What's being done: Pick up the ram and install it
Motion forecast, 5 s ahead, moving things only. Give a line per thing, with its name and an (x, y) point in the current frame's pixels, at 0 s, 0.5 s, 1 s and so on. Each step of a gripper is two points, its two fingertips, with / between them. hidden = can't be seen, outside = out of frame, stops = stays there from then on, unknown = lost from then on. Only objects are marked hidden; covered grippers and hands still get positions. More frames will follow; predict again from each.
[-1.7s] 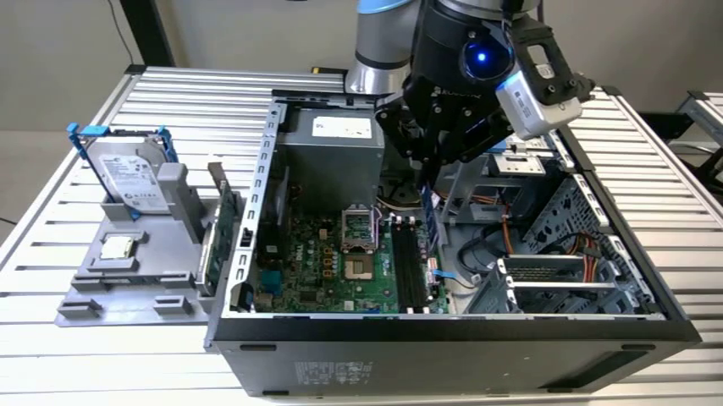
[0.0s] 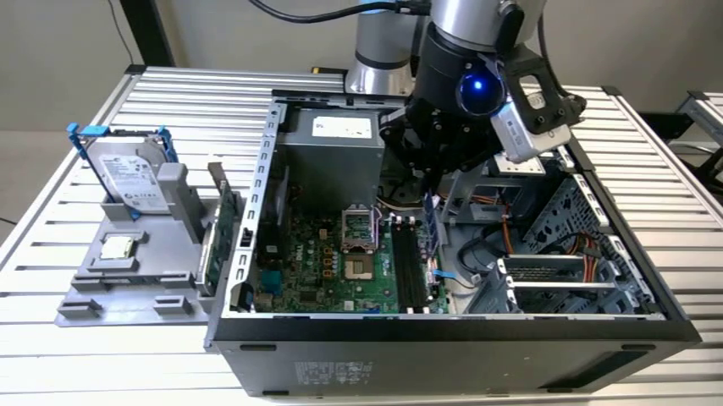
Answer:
blue RAM stick: (430, 220) (430, 225) (430, 229) (430, 232) (430, 235) (429, 238) (428, 240) (428, 243) (427, 246) (426, 249) (425, 252)
gripper: (426, 190)/(426, 190) (426, 196)/(426, 196) (428, 201)/(428, 201) (430, 205)/(430, 205) (429, 206)/(429, 206) (427, 208)/(427, 208) (427, 211)/(427, 211) (427, 216)/(427, 216) (426, 220)/(426, 220) (425, 225)/(425, 225) (423, 229)/(423, 229)

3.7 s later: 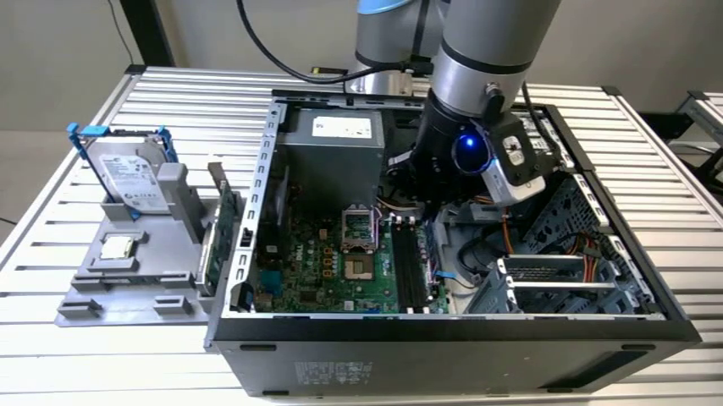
blue RAM stick: (428, 245) (427, 247) (425, 250) (424, 253) (423, 255) (423, 257) stops
gripper: (426, 218)/(426, 218) (425, 222)/(425, 222) (424, 227)/(424, 227) (422, 231)/(422, 231) (422, 235)/(422, 235) (421, 239)/(421, 239) stops

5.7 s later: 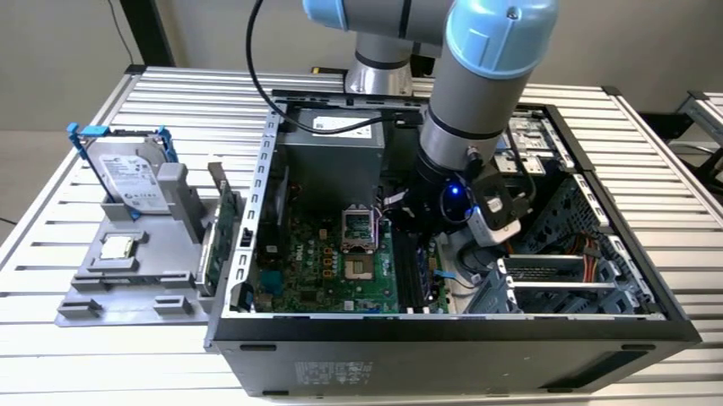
gripper: (419, 245)/(419, 245) (419, 245)/(419, 245) (419, 245)/(419, 245) (418, 248)/(418, 248) (418, 248)/(418, 248) (449, 243)/(390, 242) (451, 238)/(391, 237) (454, 231)/(392, 230) (456, 228)/(393, 226) (446, 229)/(402, 228) (422, 233)/(422, 233)

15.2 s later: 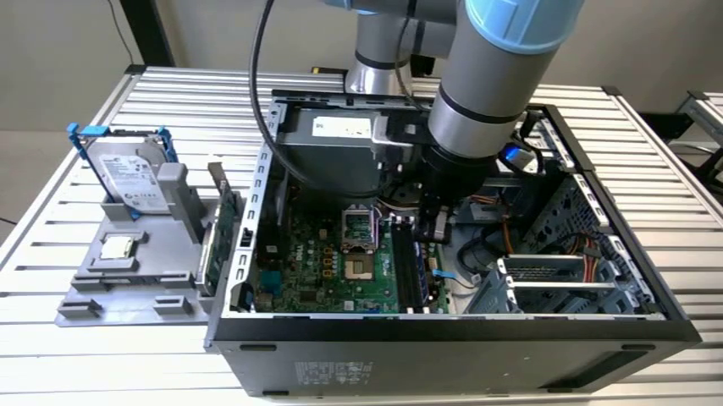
gripper: (420, 239)/(420, 239) (419, 239)/(419, 239) (419, 240)/(419, 240) (419, 242)/(419, 242) (424, 244)/(424, 244) (424, 246)/(424, 246) (425, 250)/(425, 250) (423, 254)/(423, 254) (422, 257)/(422, 257) (421, 260)/(421, 260) (423, 254)/(423, 254)

